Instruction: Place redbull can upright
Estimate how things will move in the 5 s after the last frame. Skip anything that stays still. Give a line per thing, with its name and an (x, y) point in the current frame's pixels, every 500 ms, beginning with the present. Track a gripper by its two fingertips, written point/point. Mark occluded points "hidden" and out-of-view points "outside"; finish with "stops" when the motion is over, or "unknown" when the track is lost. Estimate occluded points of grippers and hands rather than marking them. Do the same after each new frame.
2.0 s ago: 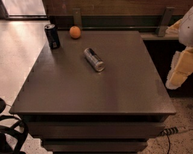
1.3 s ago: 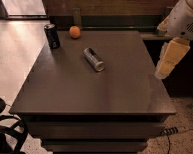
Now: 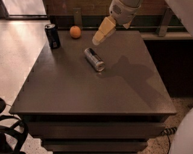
robot gripper: (95, 44)/(127, 28) (96, 44)/(127, 27) (91, 46)/(124, 31) (84, 49)/(118, 35) (77, 52)/(112, 40) (73, 55)/(108, 45) (70, 60)/(106, 49) (70, 62)/(105, 51) (72, 64)/(106, 53) (77, 65)/(102, 56) (86, 63)/(98, 57)

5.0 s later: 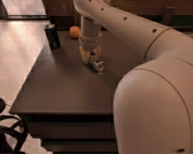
silver Red Bull can: (94, 60) (92, 61) (93, 59) (98, 53) (104, 45) (106, 41) (108, 36) (106, 36) (102, 37) (98, 36) (97, 34)
robot gripper: (86, 63)/(98, 57) (84, 64)/(96, 58) (85, 61)/(96, 55) (89, 55)/(99, 50) (94, 47)/(103, 42) (97, 42)/(104, 37) (100, 38)/(106, 32) (98, 38)/(104, 32) (93, 37)/(100, 32) (89, 36)/(96, 31) (88, 33)/(94, 29)

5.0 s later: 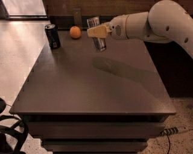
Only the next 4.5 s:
silver Red Bull can: (97, 34) (95, 34) (95, 35) (95, 37) (96, 38) (95, 40) (94, 42) (96, 45) (98, 48) (99, 49)
robot gripper: (88, 33)/(94, 29) (87, 33)/(93, 29) (87, 35)/(93, 30) (88, 37)/(94, 31) (88, 40)/(95, 32) (88, 41)/(94, 33) (87, 44)/(93, 35) (89, 47)/(95, 38) (91, 49)/(97, 40) (93, 50)/(99, 42)

